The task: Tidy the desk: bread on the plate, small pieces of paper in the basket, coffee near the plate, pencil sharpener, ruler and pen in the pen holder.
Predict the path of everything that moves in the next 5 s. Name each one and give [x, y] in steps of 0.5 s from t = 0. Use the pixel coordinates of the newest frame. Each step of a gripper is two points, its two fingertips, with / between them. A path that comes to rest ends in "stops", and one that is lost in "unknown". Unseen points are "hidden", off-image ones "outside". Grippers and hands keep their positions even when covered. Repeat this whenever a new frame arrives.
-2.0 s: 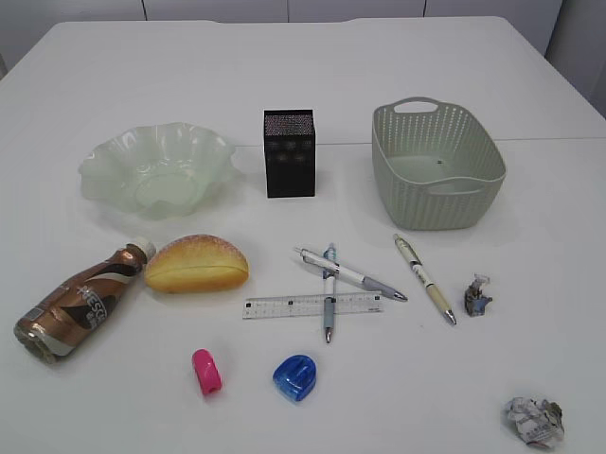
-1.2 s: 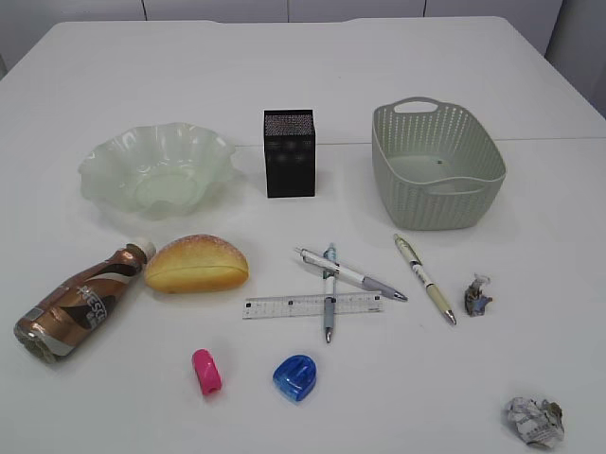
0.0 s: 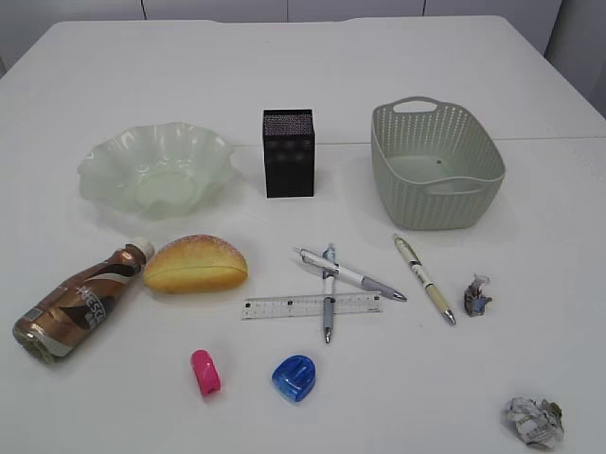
golden bread roll: [196, 265] [196, 265] [196, 265] [196, 265] [196, 265] [196, 265] [196, 265] [194, 265] [192, 264] [185, 274] [188, 273]
robot's left gripper: outside outside outside [92, 68]/[132, 102] [146, 136]/[177, 171] [171, 195]/[193, 231] [182, 233]/[200, 276] [198, 236]/[214, 279] [190, 225]/[204, 268] [191, 250]/[208, 290] [188, 271]/[198, 294]

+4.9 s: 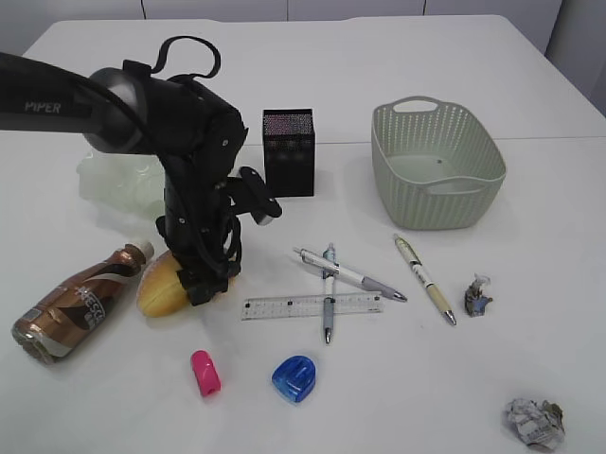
golden bread roll: [182, 280] [210, 251] [206, 199] [162, 137] [151, 140] [166, 163] [173, 169] stops
robot's left gripper: [188, 266]/[202, 298] [196, 268]/[205, 280] [228, 191]/[242, 198] [157, 128]/[172, 130] [159, 130]/[173, 132] [143, 138]/[188, 145] [125, 119]/[171, 125] [91, 50]/[142, 51] outside/[31, 77] outside outside
robot's right gripper: outside outside outside outside outside outside outside outside outside outside [551, 431]/[603, 400]

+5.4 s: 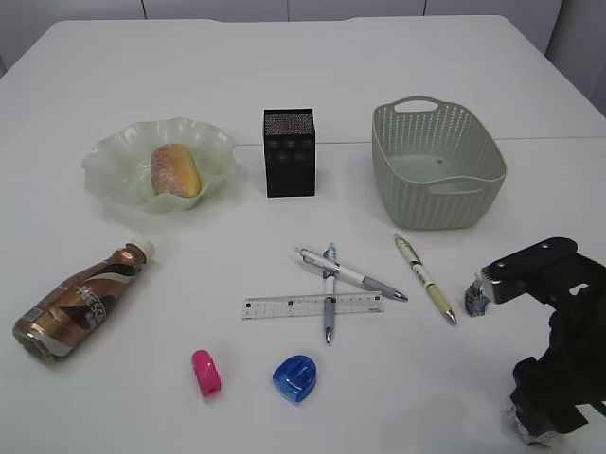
large crumpled paper ball: [535, 422] [535, 422] [535, 422] [537, 424] [541, 428] [551, 428] [556, 410] [521, 231] [465, 130] [465, 128] hidden
robot's right gripper: [534, 431]/[581, 400] [518, 422]/[567, 395] [512, 429]/[562, 406] [512, 437]/[563, 415] [519, 434]/[556, 418] [540, 429]/[541, 428] [539, 409]/[540, 409] [502, 239]/[504, 239] [449, 100]/[450, 100] [455, 125]/[456, 125] [431, 131]/[463, 131]

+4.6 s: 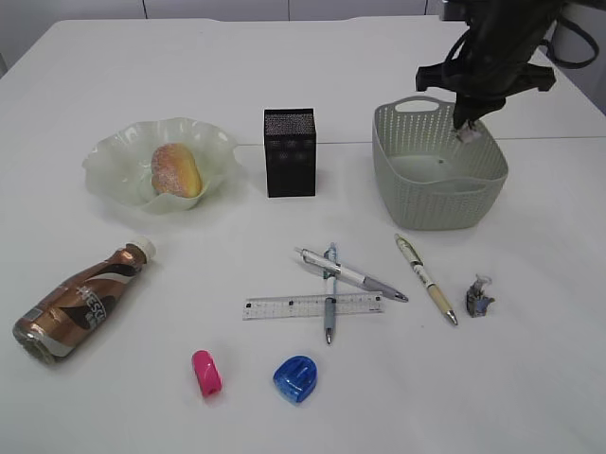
robot's right gripper: [457, 122]/[458, 121] [426, 134]/[465, 133] [429, 97]/[465, 97] [490, 5]/[535, 6] [538, 109]/[589, 108] [503, 195]/[545, 192] [480, 253]/[519, 253] [470, 281]/[508, 282] [461, 289]/[499, 290] [456, 284]/[492, 284] [456, 295]/[493, 295]

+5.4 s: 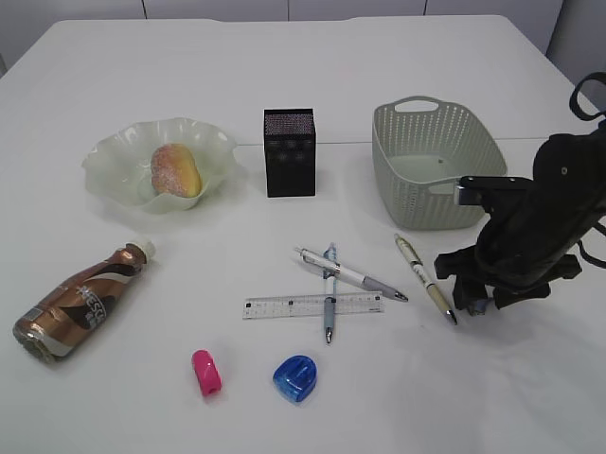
small crumpled paper scrap: [477, 296] [477, 298] [481, 301] [491, 260] [493, 179] [462, 97] [438, 180] [437, 190] stops
robot's left gripper: outside outside outside outside outside outside outside outside outside outside/[52, 178] [55, 250]/[101, 267]
robot's right gripper: [458, 304]/[494, 303] [464, 304]/[487, 303] [476, 304]/[479, 303] [492, 288]/[495, 288] [487, 153]/[490, 153] [457, 98]/[459, 98] [429, 116]/[470, 113] [446, 123]/[487, 121] [459, 76]/[505, 78] [552, 117]/outside outside

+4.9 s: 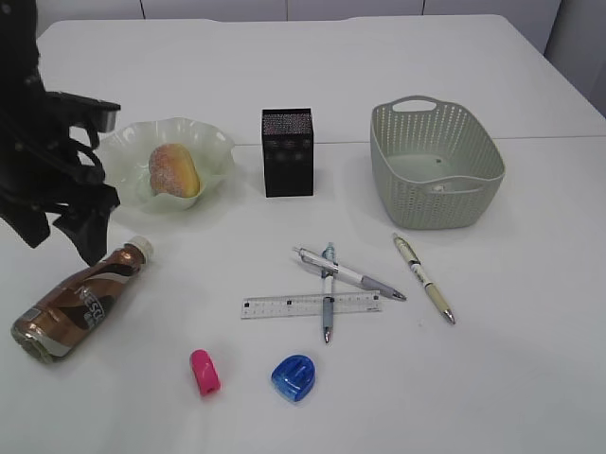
brown Nescafe coffee bottle: [81, 303] [81, 303] [81, 303] [79, 304] [78, 289] [64, 218] [39, 147] [61, 185] [90, 213] [105, 213] [105, 213]
robot's left gripper: [46, 241]/[94, 256] [83, 254]/[124, 273] [86, 278]/[125, 298] [88, 286]/[123, 303] [91, 296]/[111, 306] [68, 180]/[94, 184] [28, 122]/[57, 124] [61, 166]/[87, 169] [91, 199]/[115, 202] [104, 201]/[127, 203] [105, 202]/[128, 204]

